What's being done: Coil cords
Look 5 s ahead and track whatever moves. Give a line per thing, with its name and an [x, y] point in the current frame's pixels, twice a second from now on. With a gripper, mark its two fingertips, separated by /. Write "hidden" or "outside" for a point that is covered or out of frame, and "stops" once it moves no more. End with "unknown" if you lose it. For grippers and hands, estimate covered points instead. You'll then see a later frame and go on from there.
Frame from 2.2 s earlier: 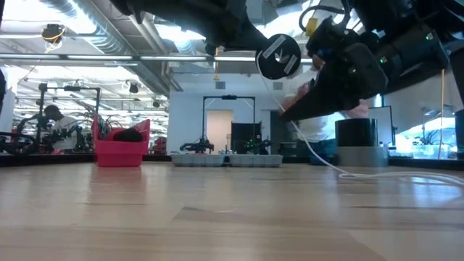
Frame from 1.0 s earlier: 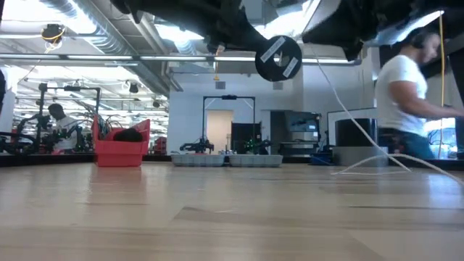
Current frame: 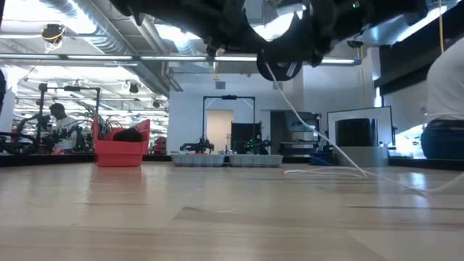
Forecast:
black spool: [280, 59] [280, 56] [280, 53] [281, 49] [279, 50] [277, 43] [278, 41] [278, 41] [278, 41] [281, 39] [278, 50]
white cord: [347, 158] [345, 153] [343, 148] [334, 147] [341, 158] [348, 165] [348, 165] [349, 166] [349, 166] [346, 152] [350, 134]
robot's left gripper: [270, 49]/[270, 49] [272, 43]/[272, 43] [272, 42]/[272, 42] [272, 43]/[272, 43] [273, 38]/[273, 38] [273, 30]/[273, 30] [272, 30]/[272, 30] [272, 29]/[272, 29] [272, 29]/[272, 29] [278, 22]/[278, 22] [274, 38]/[274, 38]
robot's right gripper: [260, 60]/[260, 60] [266, 52]/[266, 55] [303, 12]/[299, 18] [283, 25]/[283, 26] [245, 53]/[245, 53] [271, 94]/[271, 94] [303, 77]/[301, 79] [308, 101]/[305, 101] [296, 113]/[294, 113] [318, 116]/[318, 116] [320, 60]/[320, 60]

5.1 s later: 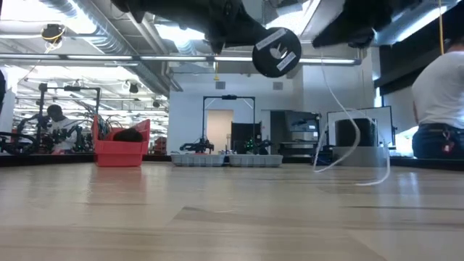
black spool: [277, 52] [280, 48] [277, 57] [277, 55] [276, 53] [276, 53] [276, 53] [275, 54] [274, 56] [275, 57] [274, 63]
white cord: [350, 130] [281, 116] [286, 127] [300, 140] [315, 152] [312, 156] [312, 157] [313, 155] [305, 137] [286, 120] [274, 132]
robot's right gripper: [314, 43]/[314, 43] [273, 8]/[273, 9] [252, 45]/[252, 46] [267, 66]/[267, 72] [314, 82]/[309, 88] [311, 111]/[309, 113] [298, 108]/[296, 114] [294, 121]/[294, 122] [309, 80]/[309, 81] [287, 21]/[287, 21] [246, 36]/[246, 36]

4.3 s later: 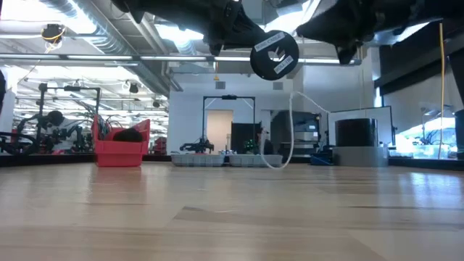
black spool: [275, 55] [274, 61] [274, 67] [274, 67] [275, 60] [278, 57] [282, 53] [286, 49] stops
white cord: [291, 116] [279, 127] [266, 138] [258, 144] [260, 142] [267, 141] [274, 139] [281, 137] stops
robot's right gripper: [297, 31]/[297, 32] [259, 14]/[259, 14] [255, 73]/[255, 73] [259, 81]/[259, 81] [253, 66]/[254, 66] [273, 71]/[273, 71] [285, 84]/[285, 84] [291, 70]/[290, 71] [326, 82]/[321, 80] [307, 139]/[305, 134] [294, 148]/[293, 146]

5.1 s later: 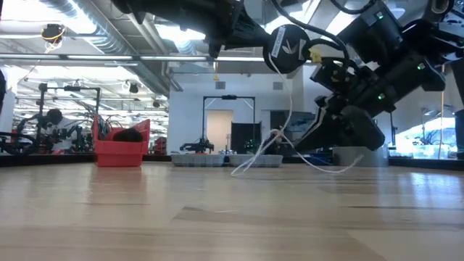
white cord: [282, 136] [301, 140] [324, 144] [348, 146] [351, 145] [350, 144] [345, 134] [335, 116] [326, 98] [320, 111] [315, 136]
robot's right gripper: [295, 148]/[295, 148] [310, 160]/[310, 160] [362, 159]/[362, 159] [414, 174]/[413, 173] [414, 171]/[410, 166] [361, 130]/[355, 124] [356, 160]/[349, 152] [358, 122]/[358, 122] [369, 92]/[369, 92] [364, 99]/[366, 98] [362, 93]/[365, 95]

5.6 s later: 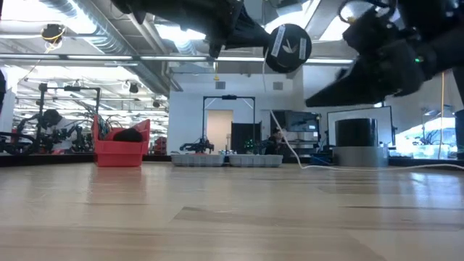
black spool: [287, 49] [287, 48] [287, 48] [286, 51] [282, 58] [282, 57] [282, 58] [282, 58] [283, 55] [284, 53] [285, 51]
white cord: [308, 159] [308, 159] [310, 158] [323, 151] [342, 135] [310, 115] [276, 121] [257, 138] stops
robot's left gripper: [272, 41]/[272, 41] [272, 42]/[272, 42] [272, 41]/[272, 41] [270, 43]/[270, 43] [268, 50]/[268, 50] [268, 51]/[268, 51] [268, 51]/[268, 51] [269, 48]/[269, 48] [271, 43]/[271, 43] stops
robot's right gripper: [308, 103]/[305, 104] [276, 123]/[276, 117] [274, 132]/[274, 131] [314, 129]/[314, 128] [325, 76]/[325, 76] [303, 12]/[303, 13] [266, 22]/[266, 23] [260, 65]/[260, 66] [272, 85]/[273, 85] [302, 96]/[301, 96] [246, 125]/[251, 122]

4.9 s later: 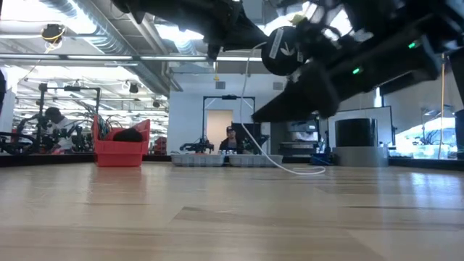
black spool: [285, 51] [285, 50] [285, 50] [285, 50] [285, 51] [283, 54] [283, 55] [282, 58] [281, 60] [281, 56] [281, 55]
white cord: [254, 138] [273, 138] [293, 138] [317, 136] [351, 125] [341, 108] [307, 109] [309, 119] [312, 127] [320, 121] [250, 137]
robot's right gripper: [252, 119]/[256, 117] [239, 126]/[243, 123] [253, 137]/[253, 137] [313, 128]/[313, 128] [336, 91]/[336, 91] [307, 31]/[307, 31] [270, 20]/[270, 20] [255, 64]/[255, 64] [276, 105]/[276, 105] [301, 91]/[300, 91] [322, 89]/[315, 92]

